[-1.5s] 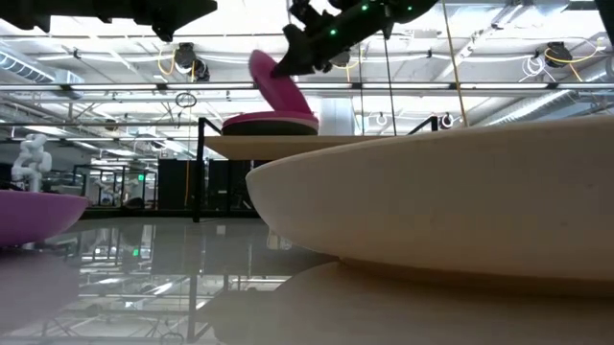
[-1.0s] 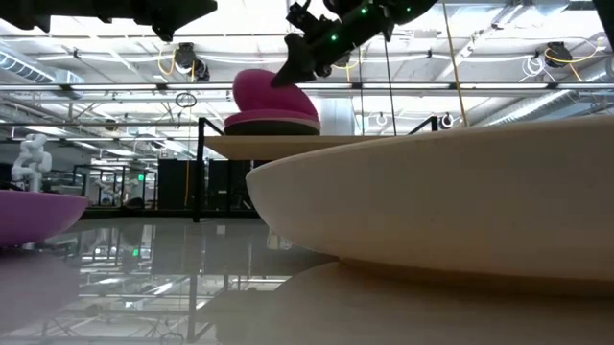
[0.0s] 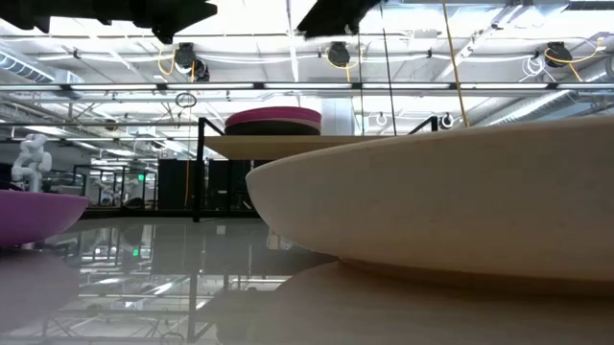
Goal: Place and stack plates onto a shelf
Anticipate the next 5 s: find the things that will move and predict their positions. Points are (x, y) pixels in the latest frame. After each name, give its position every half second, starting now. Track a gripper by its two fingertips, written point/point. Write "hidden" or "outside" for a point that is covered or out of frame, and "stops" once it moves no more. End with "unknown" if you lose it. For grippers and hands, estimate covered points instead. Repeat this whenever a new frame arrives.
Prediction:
purple plate: (21, 218) (21, 218) (21, 218) (21, 218) (21, 218) (22, 215) (24, 211) (27, 218) (153, 120) (332, 16) (368, 66)
robot's left gripper: (218, 9)/outside (218, 11)/outside outside (199, 50)/(172, 44) (143, 110)/(98, 102) (114, 152)/(69, 145) (89, 213)/(35, 211) (58, 221)/(53, 221) (235, 52)/(234, 52) (304, 15)/(304, 14) (335, 73)/(336, 72)
robot's right gripper: (312, 26)/(316, 33) (371, 5)/(370, 17) (381, 41)/(377, 52) (407, 34)/(401, 50) (428, 38)/(422, 55) (430, 33)/(423, 50) (430, 33)/(423, 51) (430, 33)/(423, 50) (430, 27)/(423, 45) outside/(435, 7) outside

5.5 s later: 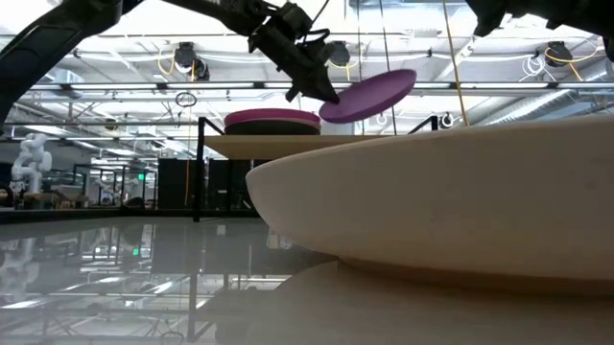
purple plate: (367, 96) (363, 102) (367, 120) (367, 128) stops
purple plate: hidden hidden hidden hidden hidden hidden hidden hidden hidden (472, 130) (427, 58)
robot's left gripper: (336, 102)/(337, 101) (332, 103)/(333, 103) (335, 116)/(337, 115) (334, 117)/(338, 114) outside outside (237, 24)/(236, 18) (237, 28)/(237, 22) stops
robot's right gripper: outside outside outside outside outside (448, 26)/(440, 40) (496, 140)/(492, 148) (516, 192)/(516, 191) (534, 210)/(534, 208) (512, 166)/(512, 166) outside

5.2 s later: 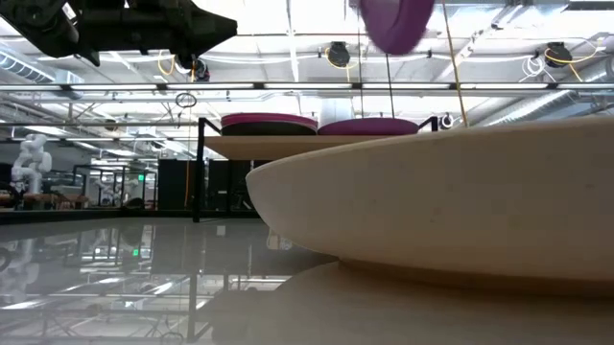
purple plate: (397, 10) (385, 57) (372, 103) (370, 114) (368, 125) (368, 125) (368, 125) (368, 125) (368, 125) hidden (368, 125)
beige plate: (470, 203) (470, 203) (470, 203) (470, 203) (470, 203) (470, 203) (470, 203) (470, 203) (480, 204) (470, 132) (409, 49)
robot's left gripper: (237, 30)/(238, 24) (237, 30)/(238, 24) (238, 33)/(238, 27) (238, 35)/(238, 29) (239, 40)/(239, 35) (245, 35)/(236, 32) (223, 84)/(192, 92) (270, 173)/(234, 189) (319, 154)/(254, 196) (318, 214)/(301, 226) (324, 71)/(322, 72)
robot's right gripper: outside (384, 11)/(384, 11) (364, 89)/(364, 89) (363, 99)/(365, 99) (366, 72)/(370, 74) outside outside outside outside outside outside

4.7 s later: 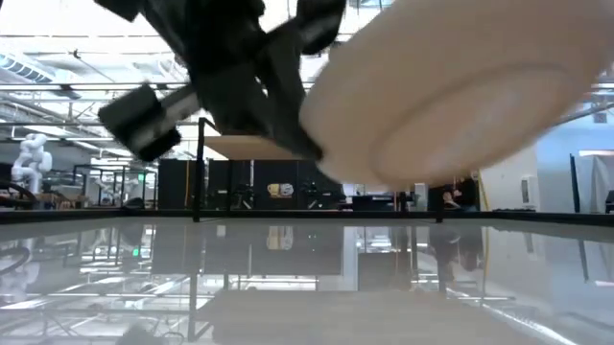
beige plate: (460, 84) (375, 26) (374, 65) (372, 104) (371, 120) stops
robot's left gripper: (323, 152)/(320, 155) (329, 64)/(328, 65) (333, 95)/(332, 96) (342, 114)/(336, 121) (303, 35)/(298, 42) outside outside (236, 11)/(232, 5) stops
robot's right gripper: outside outside outside outside outside outside (508, 92)/(499, 102) outside outside outside (541, 123)/(541, 123)

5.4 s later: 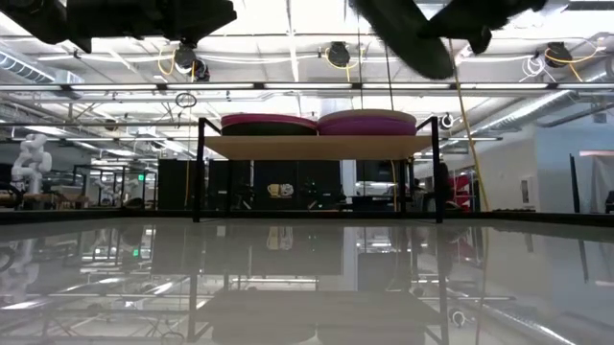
dark green plate: (401, 24) (357, 28) (353, 41) (350, 54) (353, 76) (363, 104) (366, 115) stops
robot's left gripper: (237, 14)/(233, 7) (237, 14)/(233, 6) (237, 14)/(233, 6) (237, 15)/(233, 7) (237, 16)/(233, 8) (237, 17)/(233, 9) (231, 9)/(226, 0) (201, 10)/(200, 2) (172, 31)/(174, 24) (159, 33)/(162, 28) (150, 33)/(150, 32)
robot's right gripper: (427, 30)/(427, 30) (402, 38)/(402, 38) (384, 76)/(384, 76) (384, 90)/(384, 90) (395, 94)/(395, 94) (397, 104)/(400, 106) (409, 56)/(414, 63) (434, 61)/(436, 65) (443, 54)/(444, 57) (442, 84)/(443, 85) (472, 50)/(472, 50)

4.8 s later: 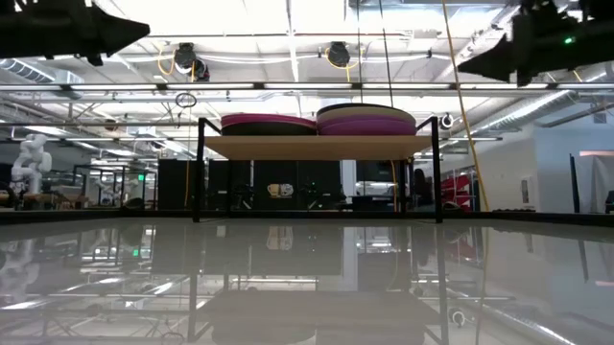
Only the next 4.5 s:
robot's left gripper: (151, 30)/(152, 28) (152, 41)/(152, 41) (153, 39)/(153, 39) (159, 63)/(159, 63) (162, 87)/(162, 86) (162, 100)/(162, 100) stops
robot's right gripper: (459, 66)/(459, 66) (478, 56)/(478, 56) (475, 74)/(475, 74) (470, 104)/(470, 104) (469, 112)/(469, 112) (469, 112)/(469, 112) (466, 76)/(466, 76) stops

